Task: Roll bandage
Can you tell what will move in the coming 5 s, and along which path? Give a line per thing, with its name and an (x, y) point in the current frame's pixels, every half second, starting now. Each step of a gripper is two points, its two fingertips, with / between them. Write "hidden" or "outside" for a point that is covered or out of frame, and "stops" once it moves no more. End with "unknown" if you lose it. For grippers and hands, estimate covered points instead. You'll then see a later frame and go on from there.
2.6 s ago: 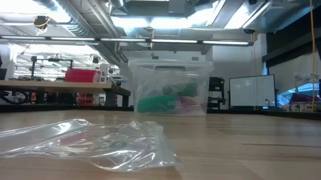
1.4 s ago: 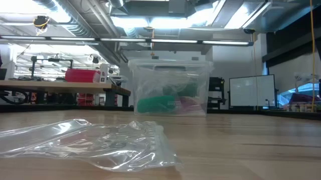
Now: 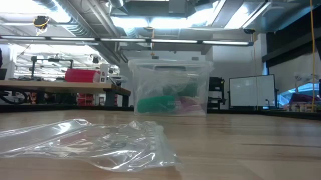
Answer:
red bandage roll: hidden (200, 3) (209, 1) (211, 5) (210, 6) (209, 10) (209, 22) (209, 16) (209, 5) (210, 4) (205, 18)
robot's left gripper: outside (185, 5)/(185, 5) outside outside (192, 3)/(192, 3) (191, 1)/(191, 1) outside outside outside outside outside
robot's right gripper: outside outside outside outside outside (201, 7)/(204, 21) outside/(205, 4) outside/(228, 4) (238, 11)/(233, 22) outside/(226, 10) (225, 1)/(220, 12)

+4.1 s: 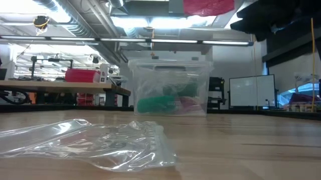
red bandage roll: (209, 3) (210, 4) (203, 26) (189, 61) (196, 64) (201, 58) (202, 59) (205, 57) stops
robot's left gripper: outside outside outside (172, 36)/(172, 36) (181, 41)/(181, 42) (183, 37)/(183, 37) (183, 35)/(183, 35) (184, 32)/(184, 32) (180, 32)/(180, 32) (162, 29)/(162, 29) (155, 51)/(155, 50)
robot's right gripper: (236, 15)/(231, 26) (231, 3)/(225, 14) (225, 3)/(220, 13) (247, 42)/(239, 54) (229, 10)/(220, 25) (214, 12)/(203, 31) (208, 32)/(200, 44) (211, 41)/(204, 49) stops

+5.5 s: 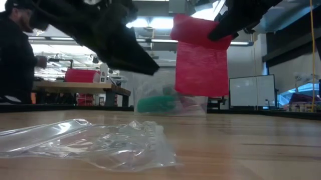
red bandage roll: (202, 54) (199, 50) (200, 64) (201, 79) (199, 91) (193, 100) (187, 109) (187, 109) (189, 104) stops
robot's left gripper: (155, 73)/(159, 70) (174, 83)/(178, 82) (183, 77)/(185, 77) (173, 91)/(173, 91) (172, 93)/(172, 92) (172, 92)/(172, 92) (172, 92)/(172, 91) (168, 92)/(168, 92) (176, 83)/(177, 82) (177, 82)/(177, 82) (179, 79)/(179, 78)
robot's right gripper: (208, 41)/(204, 47) (204, 35)/(200, 42) (204, 34)/(200, 41) (215, 59)/(210, 63) (211, 108)/(209, 107) (210, 109)/(205, 107) (233, 83)/(221, 84) (250, 93)/(236, 95) (231, 109)/(219, 101) (224, 106)/(213, 97) (227, 102)/(215, 95)

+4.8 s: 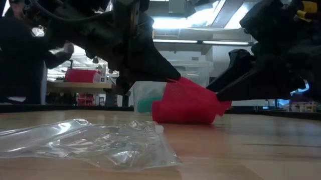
red bandage roll: (189, 102) (189, 102) (188, 102) (188, 103) (188, 94) (188, 98) (188, 99) (188, 98) (188, 98) (189, 106) (189, 111)
robot's left gripper: (179, 79)/(179, 79) (179, 79)/(179, 78) (179, 78)/(179, 78) (178, 81)/(178, 81) (150, 94)/(150, 87) (156, 64)/(156, 61) (165, 70)/(166, 67) (175, 85)/(176, 85) (175, 107)/(176, 108) (173, 107)/(173, 109) (172, 108)/(172, 111)
robot's right gripper: (217, 98)/(208, 91) (224, 109)/(215, 99) (207, 103)/(202, 93) (203, 96)/(203, 96) (201, 71)/(201, 71) (192, 77)/(192, 77) (191, 78)/(191, 78) (190, 75)/(190, 75) (191, 74)/(191, 74) (198, 101)/(198, 101) (200, 103)/(203, 102)

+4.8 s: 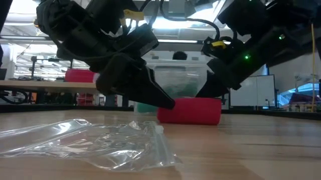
robot's left gripper: (173, 108)/(172, 110) (172, 109)/(171, 111) (170, 110)/(169, 112) (170, 109)/(170, 112) (182, 70)/(182, 70) (177, 103)/(177, 105) (174, 104)/(174, 107) (173, 105)/(172, 107) (177, 87)/(176, 88) (173, 91)/(173, 93) (170, 53)/(169, 52)
robot's right gripper: (194, 102)/(196, 101) (200, 55)/(198, 66) (189, 85)/(188, 92) (197, 107)/(196, 108) (193, 105)/(193, 105) (193, 101)/(191, 101) (198, 77)/(195, 86) (205, 112)/(203, 108) (202, 109)/(202, 109) (200, 129)/(200, 125) (199, 119)/(198, 117)

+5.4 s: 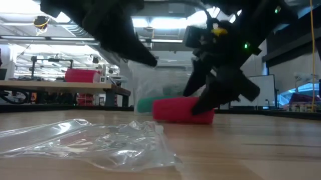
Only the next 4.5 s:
clear plastic zip bag: (93, 143) (93, 143) (93, 143) (91, 138) (88, 131) (87, 132) (86, 133) (92, 124) (107, 102) (123, 80)
robot's left gripper: (156, 66)/(156, 65) (153, 85)/(153, 85) (120, 86)/(116, 88) (60, 118)/(43, 115) (93, 85)/(85, 79) (138, 114)/(138, 112) (144, 136)/(143, 136) (140, 99)/(140, 99) (149, 33)/(149, 33) (152, 25)/(152, 25)
robot's right gripper: (191, 112)/(186, 95) (201, 94)/(192, 88) (244, 91)/(227, 85) (231, 81)/(212, 91) (222, 70)/(203, 89) (207, 67)/(198, 84) (199, 70)/(196, 82) (185, 54)/(191, 69) (166, 26)/(174, 58) (155, 48)/(162, 67)

